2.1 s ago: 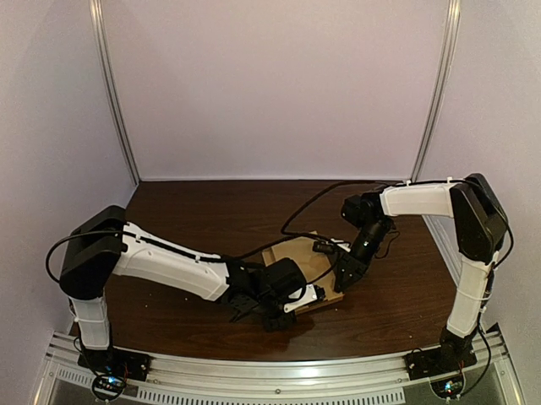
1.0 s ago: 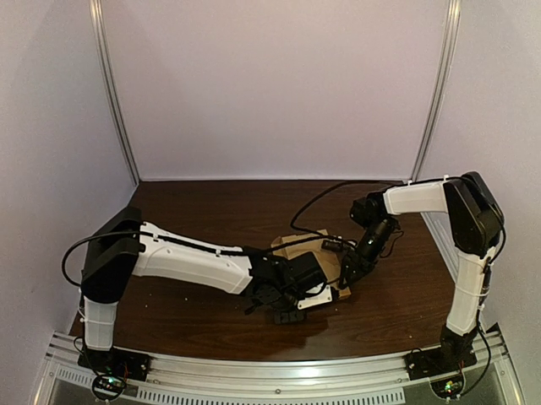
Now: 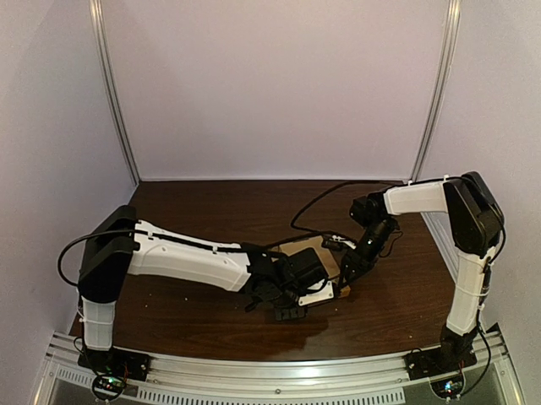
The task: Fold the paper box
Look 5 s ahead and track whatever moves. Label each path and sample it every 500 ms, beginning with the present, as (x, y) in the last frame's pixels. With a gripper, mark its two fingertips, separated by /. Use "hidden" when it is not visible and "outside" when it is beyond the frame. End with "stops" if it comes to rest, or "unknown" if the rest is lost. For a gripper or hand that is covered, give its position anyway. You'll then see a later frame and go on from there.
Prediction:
brown cardboard box: (311, 273) (311, 273) (311, 273) (310, 273) (307, 275) (302, 279) (300, 280) (300, 280) (302, 275) (306, 269) (308, 266)
left gripper: (287, 309)/(292, 309) (272, 311)/(277, 312) (277, 313)/(282, 314) (281, 314)/(286, 315) (279, 316)/(284, 317) (270, 317)/(275, 318) (257, 309)/(260, 311) (255, 295)/(256, 299) (270, 286)/(270, 291) (290, 280)/(290, 284) (295, 265)/(295, 269)
right gripper: (339, 287)/(341, 289) (339, 287)/(341, 289) (343, 281)/(345, 284) (347, 275)/(348, 278) (347, 272)/(349, 274) (345, 271)/(347, 273) (330, 276)/(332, 278) (323, 279)/(325, 282) (324, 281)/(327, 284) stops

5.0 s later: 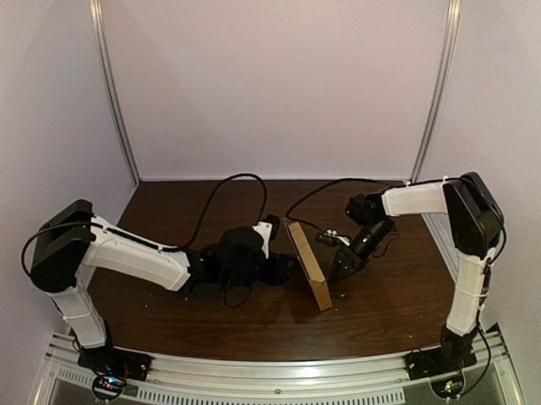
brown cardboard box: (309, 266) (306, 266) (313, 266) (314, 266) (314, 266) (314, 266) (311, 265) (303, 263) (298, 259) stops
left gripper: (296, 263)/(296, 267) (289, 250)/(289, 254) (302, 245)/(302, 249) (299, 244)/(299, 248) (285, 239)/(285, 243) (287, 242)/(287, 246) (296, 247)/(295, 250) (300, 248)/(299, 251) (289, 240)/(288, 243) (284, 232)/(281, 237) (261, 216)/(258, 222)
right gripper: (328, 282)/(330, 284) (339, 269)/(341, 272) (326, 276)/(328, 278) (343, 254)/(345, 257) (345, 257)/(346, 259) (341, 282)/(342, 285) (325, 304)/(327, 307) (290, 299)/(293, 302) (289, 300)/(304, 320) (333, 258)/(345, 282) (348, 215)/(349, 232)

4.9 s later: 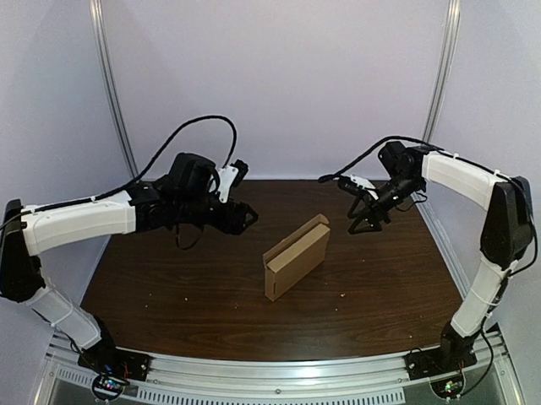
brown cardboard box: (297, 258) (297, 258) (297, 258) (297, 258) (301, 265) (291, 292) (285, 311) stops
left gripper: (257, 214)/(255, 220) (295, 225)/(284, 235) (306, 248)/(292, 259) (304, 251)/(290, 262) (301, 260)/(292, 266) (286, 288)/(277, 291) (276, 308)/(267, 309) stops
right gripper: (348, 216)/(349, 233) (346, 208)/(344, 223) (348, 217)/(347, 231) (351, 214)/(348, 228) (364, 211)/(365, 216) (361, 241)/(365, 254) (350, 268)/(356, 286) (333, 281)/(337, 296) (332, 288)/(336, 301) (331, 291)/(335, 303) (331, 292)/(335, 302)

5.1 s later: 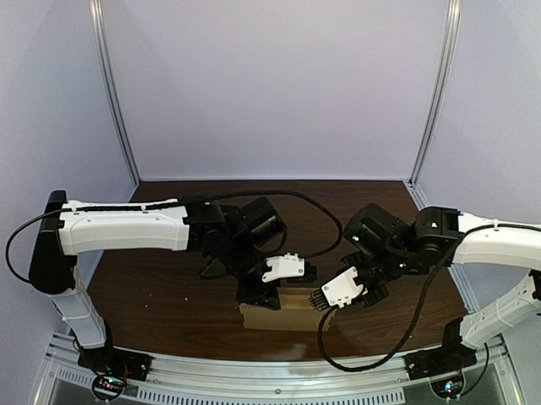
brown cardboard box: (287, 309) (287, 309) (288, 309) (288, 308) (288, 307) (288, 307) (288, 307) (288, 307) (289, 307) (293, 301) (285, 288)
left gripper: (280, 308)/(271, 309) (280, 308)/(271, 309) (281, 308)/(272, 309) (281, 308)/(273, 309) (281, 307)/(273, 308) (281, 307)/(273, 308) (282, 307)/(273, 308) (282, 307)/(274, 308) (282, 307)/(274, 308) (284, 301)/(275, 302) (279, 287)/(270, 288)
right gripper: (331, 293)/(335, 302) (331, 294)/(334, 302) (332, 294)/(334, 301) (332, 294)/(334, 301) (332, 294)/(334, 299) (333, 293)/(334, 298) (334, 291)/(336, 296) (334, 288)/(336, 293) (335, 287)/(336, 292) (344, 278)/(345, 283) (334, 261)/(336, 266)

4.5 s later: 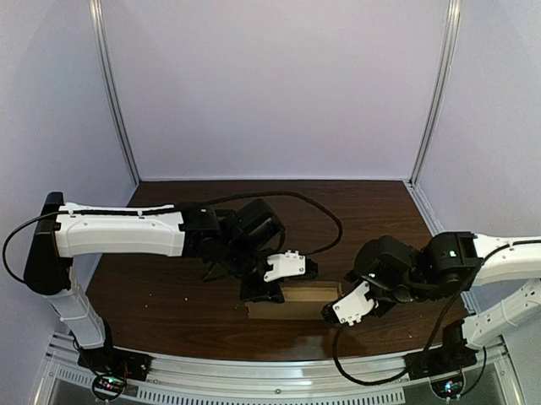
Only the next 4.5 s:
brown cardboard box: (293, 301) (286, 288) (278, 275) (273, 268) stops
left gripper: (284, 302)/(276, 303) (279, 288)/(271, 289) (274, 273)/(266, 275) (271, 264)/(263, 267) stops
right gripper: (344, 278)/(346, 283) (335, 262)/(337, 266) (325, 246)/(328, 249) (315, 234)/(318, 237) (311, 232)/(313, 235) (308, 230)/(309, 233) stops

